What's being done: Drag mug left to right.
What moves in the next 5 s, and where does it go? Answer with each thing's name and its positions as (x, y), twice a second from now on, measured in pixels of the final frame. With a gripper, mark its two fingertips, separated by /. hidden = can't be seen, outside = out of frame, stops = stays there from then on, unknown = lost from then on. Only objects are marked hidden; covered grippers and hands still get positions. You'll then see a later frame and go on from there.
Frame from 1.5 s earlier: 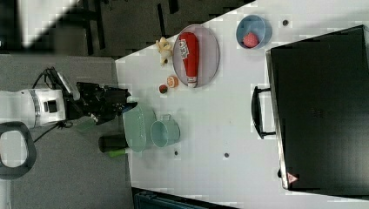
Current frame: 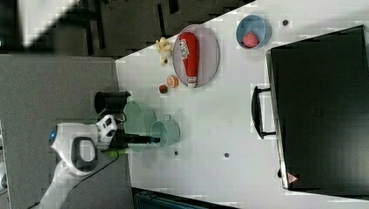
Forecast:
green mug: (165, 132) (165, 132) (166, 133) (168, 134) (171, 135) (179, 131) (187, 128) (196, 125) (204, 125) (212, 124) (220, 125)
robot gripper: (160, 140)/(155, 139) (171, 136)/(165, 135) (178, 137)/(171, 136) (182, 138)/(176, 137) (183, 136)/(180, 136) (193, 132)/(189, 132) (202, 129)/(198, 128) (211, 125)/(208, 124) (220, 124)/(217, 124) (229, 124)/(226, 123) (239, 124)/(233, 123)

